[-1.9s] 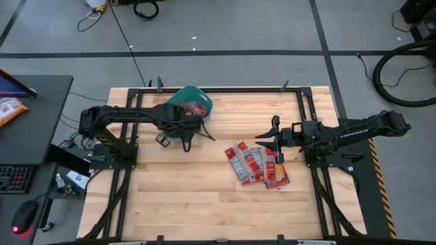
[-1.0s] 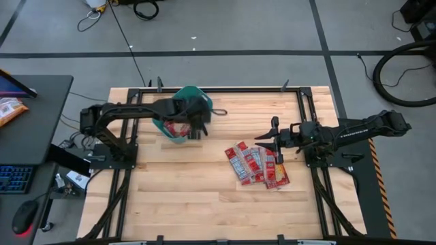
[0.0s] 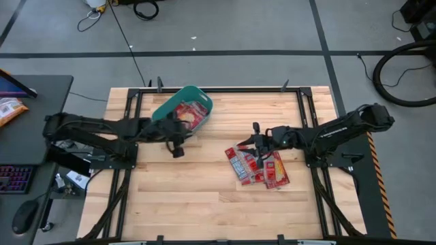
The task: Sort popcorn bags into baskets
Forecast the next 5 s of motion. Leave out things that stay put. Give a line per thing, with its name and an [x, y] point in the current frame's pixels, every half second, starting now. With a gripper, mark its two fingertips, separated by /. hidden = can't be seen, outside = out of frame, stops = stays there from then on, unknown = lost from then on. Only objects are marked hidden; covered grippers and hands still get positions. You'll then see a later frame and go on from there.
red popcorn bag: [243, 161] [243, 161] [243, 161] [243, 161] [242, 162] [241, 161] [241, 160] [241, 160] [232, 137] [202, 119] [190, 115]
robot's left gripper: [193, 132]/[193, 135] [190, 128]/[190, 131] [186, 131]/[186, 135] [187, 138]/[187, 141] [187, 139]/[188, 142] [188, 140]/[188, 143] [188, 140]/[188, 143] [188, 140]/[188, 143] [188, 140]/[188, 143] [188, 146]/[188, 149] [181, 154]/[180, 157]
robot's right gripper: [237, 150]/[237, 146] [234, 152]/[235, 148] [240, 156]/[242, 149] [242, 157]/[250, 147] [242, 157]/[248, 149] [242, 155]/[244, 151] [241, 153]/[242, 150] [241, 151]/[241, 151] [233, 128]/[234, 128] [209, 112]/[209, 112] [193, 104]/[193, 104]

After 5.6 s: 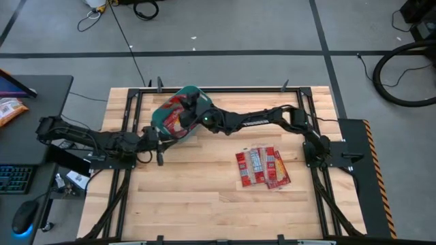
red popcorn bag: [176, 111] [179, 114] [182, 117] [184, 117] stops
red popcorn bag: [263, 165] [263, 165] [263, 165] [263, 165] [263, 165] [263, 165] [263, 165] [263, 165] [263, 165] [257, 165] [251, 166]
robot's right gripper: [180, 97]/[180, 97] [181, 102]/[180, 100] [184, 119]/[183, 115] [193, 124]/[191, 118] [211, 138]/[211, 130] [238, 158]/[238, 150] [249, 185]/[246, 176] [255, 189]/[251, 177] [254, 183]/[252, 177] [251, 176]/[251, 176] [241, 167]/[240, 167]

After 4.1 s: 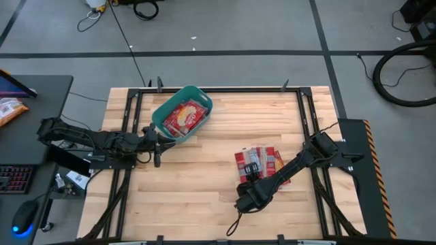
red popcorn bag: [249, 167] [245, 167] [241, 167] [236, 166] [228, 163] [224, 159] [221, 155] [217, 153] [213, 153] [207, 145] [189, 127]
red popcorn bag: [263, 165] [257, 165] [250, 166] [243, 166] [235, 163] hidden hidden hidden [210, 173] [209, 176] [208, 178]
robot's left gripper: [176, 141]/[177, 144] [176, 141]/[177, 144] [176, 141]/[177, 144] [180, 142]/[181, 145] [195, 144]/[195, 151] [209, 146]/[210, 158] [208, 148]/[209, 159] [209, 146]/[210, 157] [209, 150]/[210, 151] [206, 147]/[207, 149] [194, 128]/[195, 130]
robot's right gripper: [253, 183]/[252, 178] [250, 174]/[250, 174] [240, 167]/[240, 166] [239, 162]/[239, 162] [230, 157]/[230, 157] [221, 156]/[221, 156] [225, 154]/[225, 154] [213, 155]/[213, 155] [217, 156]/[217, 154] [242, 146]/[243, 141] [247, 154]/[248, 150]

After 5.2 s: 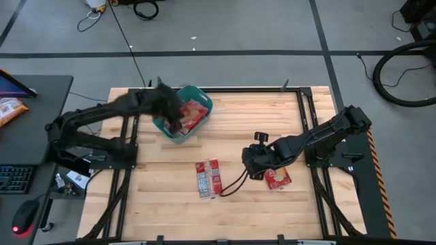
robot's left gripper: [185, 116]/[186, 117] [179, 115]/[180, 116] [179, 100]/[182, 106] [197, 142]/[196, 150] [199, 160]/[198, 168] [190, 161]/[190, 169] [191, 164]/[190, 172] [194, 170]/[193, 179] [201, 176]/[199, 184] [203, 173]/[201, 182] [201, 175]/[200, 177]
robot's right gripper: [248, 157]/[249, 153] [247, 159]/[247, 155] [244, 160]/[244, 156] [238, 166]/[238, 162] [225, 182]/[225, 178] [216, 202]/[213, 194] [215, 195]/[213, 188] [215, 190]/[215, 189] [215, 182]/[215, 181] [212, 182]/[212, 182] [210, 184]/[210, 183]

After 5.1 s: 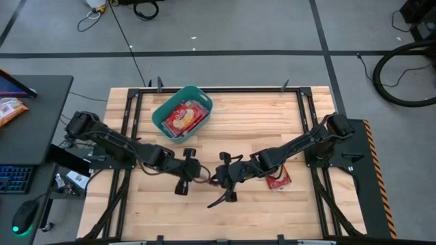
red popcorn bag: [210, 179] [196, 134] [188, 122] [180, 118] [177, 116] stops
red popcorn bag: [274, 170] [274, 170] [274, 170] [274, 170] [274, 170] [268, 171] [237, 173] [213, 174] [212, 175] [212, 172] [208, 151]
robot's left gripper: [200, 175]/[200, 176] [191, 138]/[191, 139] [177, 113]/[177, 114] [170, 103]/[172, 108] [183, 107]/[185, 116] [189, 138]/[189, 147] [199, 151]/[197, 160] [202, 169]/[199, 178] [202, 173]/[198, 181] [199, 172]/[198, 175] [199, 157]/[199, 157]
robot's right gripper: [211, 185]/[210, 182] [224, 166]/[225, 159] [225, 167]/[226, 160] [227, 167]/[228, 160] [252, 166]/[252, 160] [281, 169]/[283, 164] [238, 173]/[238, 167] [244, 174]/[244, 168] [244, 173]/[244, 167] [243, 174]/[243, 168] [251, 164]/[252, 158]

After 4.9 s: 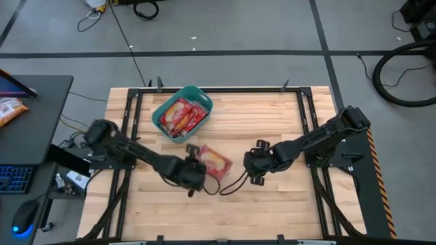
red popcorn bag: [213, 161] [191, 112] [189, 114] [186, 115] stops
robot's left gripper: [198, 163]/[198, 164] [184, 123]/[184, 123] [172, 115]/[173, 116] [188, 122]/[191, 127] [183, 127]/[184, 132] [175, 126]/[176, 131] [172, 127]/[173, 131] [170, 133]/[170, 139] stops
robot's right gripper: [250, 167]/[251, 161] [250, 163]/[252, 157] [249, 163]/[251, 157] [254, 161]/[255, 156] [260, 151]/[261, 146] [260, 142]/[261, 137] [267, 129]/[269, 124] [273, 125]/[274, 121] stops

